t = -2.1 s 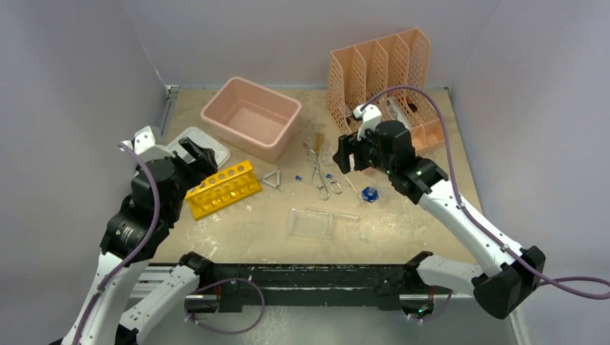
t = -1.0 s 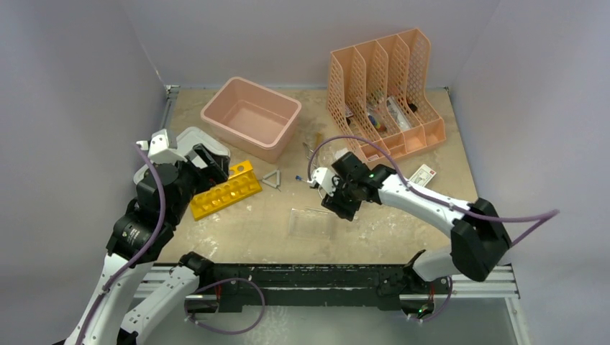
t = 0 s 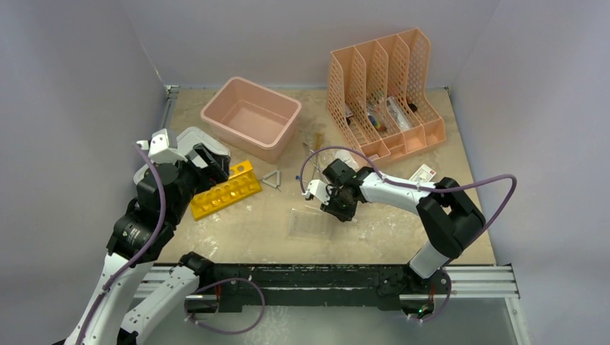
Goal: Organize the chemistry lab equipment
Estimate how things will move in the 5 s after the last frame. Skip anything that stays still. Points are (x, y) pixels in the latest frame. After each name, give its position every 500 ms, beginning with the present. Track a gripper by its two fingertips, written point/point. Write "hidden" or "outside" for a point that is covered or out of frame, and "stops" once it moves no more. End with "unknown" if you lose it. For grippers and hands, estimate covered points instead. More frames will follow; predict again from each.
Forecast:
clear glass test tube: (332, 213) (324, 203) (308, 182) (304, 180) (301, 184) (301, 185) (299, 184) hidden hidden hidden hidden
robot's left gripper: (201, 166)/(228, 156) (204, 166)/(231, 155) (263, 174)/(282, 166) (281, 174)/(292, 167) (283, 178)/(290, 173) (286, 181)/(289, 179) (273, 170)/(277, 168) (215, 152)/(221, 150) (198, 154)/(204, 152) (177, 168)/(183, 166) (173, 173)/(179, 170)
robot's right gripper: (341, 219)/(342, 215) (337, 200)/(338, 196) (319, 185)/(320, 181) (311, 187)/(312, 183) (312, 195)/(313, 191) (313, 196)/(314, 192) (309, 199)/(312, 181) (297, 187)/(306, 171) (299, 186)/(311, 175) (301, 188)/(313, 177) (303, 191)/(316, 181)

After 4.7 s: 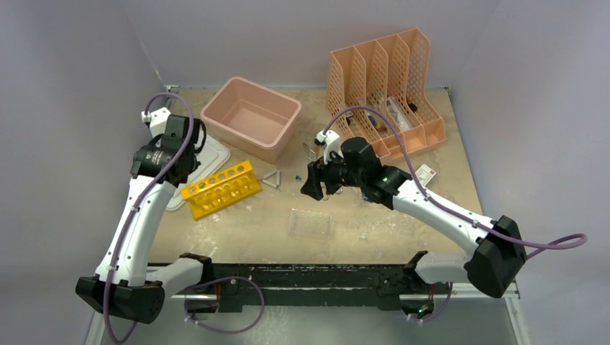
clear glass test tube: hidden (188, 193) (191, 202) (193, 205) (193, 207) (193, 207) (193, 207) hidden hidden hidden hidden
robot's left gripper: (176, 168)/(182, 165) (176, 177)/(181, 174) (182, 182)/(187, 180) (183, 187)/(188, 183) (165, 176)/(191, 158) (199, 155)/(222, 145) (246, 163)/(266, 159) (260, 168)/(278, 164) (257, 173)/(273, 169) (255, 178)/(270, 173) (263, 181)/(283, 175)
robot's right gripper: (302, 189)/(314, 179) (304, 192)/(317, 182) (304, 195)/(317, 185) (304, 195)/(317, 185) (306, 195)/(320, 185) (311, 182)/(326, 174) (319, 187)/(328, 184) (317, 179)/(326, 175) (301, 178)/(308, 173) (300, 179)/(302, 177) (303, 174)/(304, 173)

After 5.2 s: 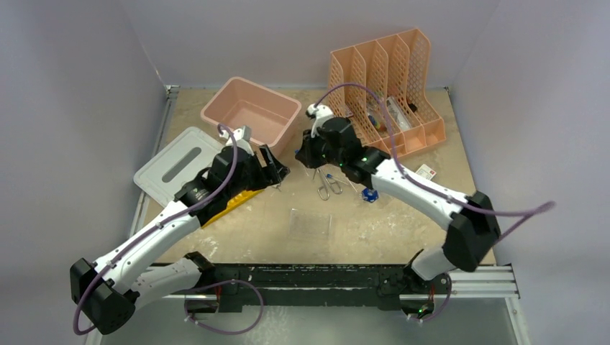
robot's left gripper: (270, 175)/(288, 170) (294, 157)/(305, 155) (296, 155)/(298, 155) (291, 156)/(294, 158) (292, 162)/(294, 164) (289, 162)/(295, 168) (249, 167)/(272, 172) (224, 145)/(250, 141) stops
robot's right gripper: (297, 156)/(299, 155) (290, 139)/(291, 139) (292, 135)/(299, 136) (301, 130)/(310, 129) (297, 142)/(303, 142) (297, 145)/(299, 145) (314, 154)/(316, 153) (300, 187)/(302, 186) (290, 211)/(291, 209) (286, 217)/(287, 215) (290, 220)/(291, 217)

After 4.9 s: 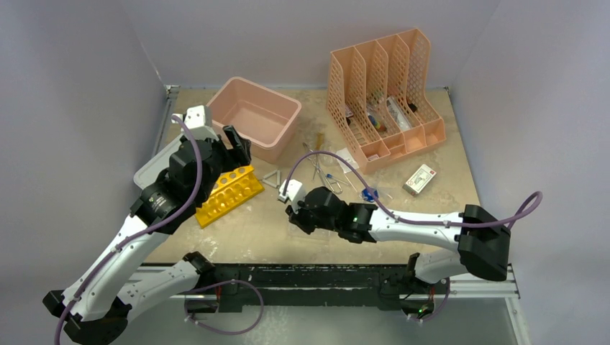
robot's left gripper: (223, 145)/(248, 140) (224, 146)/(249, 141) (223, 147)/(249, 142) (222, 147)/(249, 142) (227, 154)/(252, 149) (236, 162)/(259, 157) (238, 165)/(261, 161) (235, 169)/(258, 165) (235, 169)/(258, 164) (235, 169)/(258, 165) (247, 169)/(268, 165)
robot's right gripper: (290, 219)/(291, 217) (288, 221)/(289, 218) (285, 222)/(287, 220) (281, 220)/(293, 204) (312, 174)/(322, 169) (341, 176)/(346, 174) (337, 175)/(340, 173) (330, 176)/(334, 174) (330, 177)/(333, 175) (329, 176)/(330, 175) (329, 165)/(331, 164)

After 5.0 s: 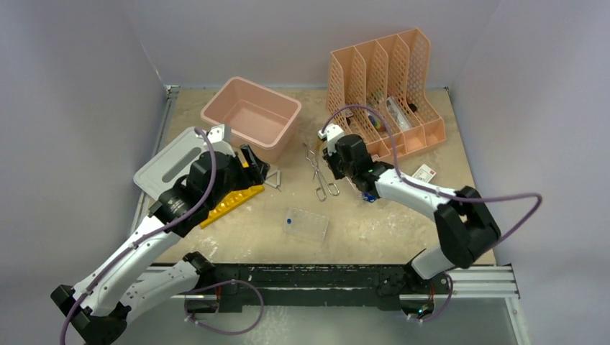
blue-capped tube: hidden (322, 155) (318, 144) (318, 140) (319, 147) (321, 161) hidden hidden hidden hidden hidden
robot's left gripper: (247, 169)/(268, 165) (275, 165)/(293, 161) (310, 159)/(322, 159) (321, 155)/(323, 154) (320, 161)/(322, 162) (318, 178)/(320, 180) (316, 188)/(318, 190) (294, 165)/(312, 180) (259, 133)/(288, 137) (255, 140)/(283, 143) (259, 141)/(286, 144)
robot's right gripper: (329, 165)/(331, 164) (322, 153)/(323, 153) (317, 138)/(318, 139) (317, 136)/(318, 136) (319, 148)/(331, 149) (323, 159)/(329, 159) (321, 165)/(323, 165) (329, 159)/(331, 158) (309, 195)/(310, 194) (302, 214)/(303, 213) (294, 220)/(295, 218)

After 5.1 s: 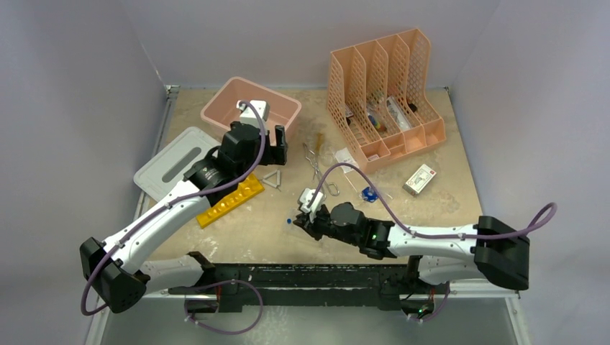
robot's left gripper: (259, 141)/(287, 145) (260, 143)/(287, 147) (260, 143)/(287, 147) (261, 143)/(288, 147) (261, 143)/(288, 148) (263, 144)/(290, 149) (261, 143)/(288, 148) (244, 143)/(272, 140) (249, 166)/(274, 162) (250, 175)/(273, 172) (254, 169)/(277, 166)
robot's right gripper: (293, 220)/(294, 219) (292, 221)/(293, 220) (289, 220)/(290, 218) (290, 219)/(291, 217) (292, 221)/(293, 220) (289, 229)/(293, 219) (293, 223)/(302, 210) (315, 184)/(331, 179) (313, 175)/(323, 170) (313, 172)/(320, 168) (314, 172)/(317, 171)

